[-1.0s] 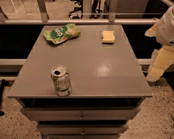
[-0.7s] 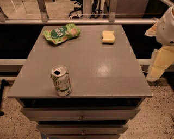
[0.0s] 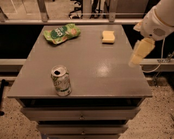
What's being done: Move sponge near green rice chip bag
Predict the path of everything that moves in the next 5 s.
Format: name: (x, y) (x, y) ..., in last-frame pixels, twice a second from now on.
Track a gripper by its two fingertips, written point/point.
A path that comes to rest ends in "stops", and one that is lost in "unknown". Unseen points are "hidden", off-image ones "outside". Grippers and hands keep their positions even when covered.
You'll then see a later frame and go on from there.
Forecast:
yellow sponge: (108, 37) (108, 37) (108, 37) (108, 37) (108, 37) (108, 37) (108, 37) (109, 36) (110, 35) (104, 31) (94, 29)
robot gripper with yellow fingers: (132, 65)/(134, 28) (121, 54)/(129, 23) (120, 53)/(129, 23) (118, 51)/(129, 23) (110, 45)/(126, 24) (105, 42)/(121, 26) (104, 41)/(120, 28) (105, 42)/(116, 31) (108, 41)/(112, 34) (104, 38)/(107, 30) (95, 36)/(98, 29)

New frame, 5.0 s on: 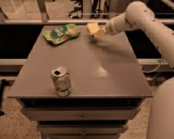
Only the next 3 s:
yellow sponge: (94, 29) (86, 32) (83, 35) (82, 37) (80, 40) stops
robot gripper with yellow fingers: (95, 36)/(98, 29) (89, 39)/(92, 31) (85, 42)/(90, 32) (82, 45)/(90, 32) (79, 49)/(90, 32) (81, 49)/(93, 30) (88, 47)/(100, 28)

